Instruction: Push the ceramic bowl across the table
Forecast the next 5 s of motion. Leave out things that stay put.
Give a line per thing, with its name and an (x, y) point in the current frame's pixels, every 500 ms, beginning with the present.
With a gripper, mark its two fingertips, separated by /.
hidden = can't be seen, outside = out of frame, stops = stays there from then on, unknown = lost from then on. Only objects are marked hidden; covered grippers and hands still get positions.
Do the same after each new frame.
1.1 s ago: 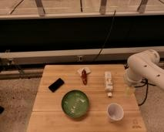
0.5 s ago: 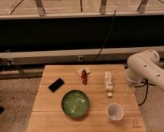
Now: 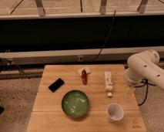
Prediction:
white plastic cup: (115, 113) (115, 113) (115, 113) (115, 113) (115, 113) (114, 112) (113, 111) (112, 110) (111, 110) (109, 110) (107, 112)
robot's right gripper: (126, 95)/(122, 76) (126, 95)/(122, 76) (119, 99)/(113, 81) (116, 101)/(109, 84) (112, 105)/(104, 88) (111, 106)/(102, 90) (109, 108)/(100, 92) (108, 109)/(98, 93) (106, 109)/(97, 93) (105, 109)/(96, 94) (104, 109)/(95, 95)

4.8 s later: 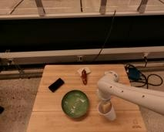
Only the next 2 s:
green ceramic bowl: (75, 104) (75, 104) (75, 104) (71, 103) (66, 102)
white plastic cup: (107, 110) (108, 116) stops
robot's right gripper: (105, 109)/(95, 94) (100, 106)/(94, 98) (93, 103)/(92, 102) (86, 103)/(85, 102) (81, 103)/(80, 102)

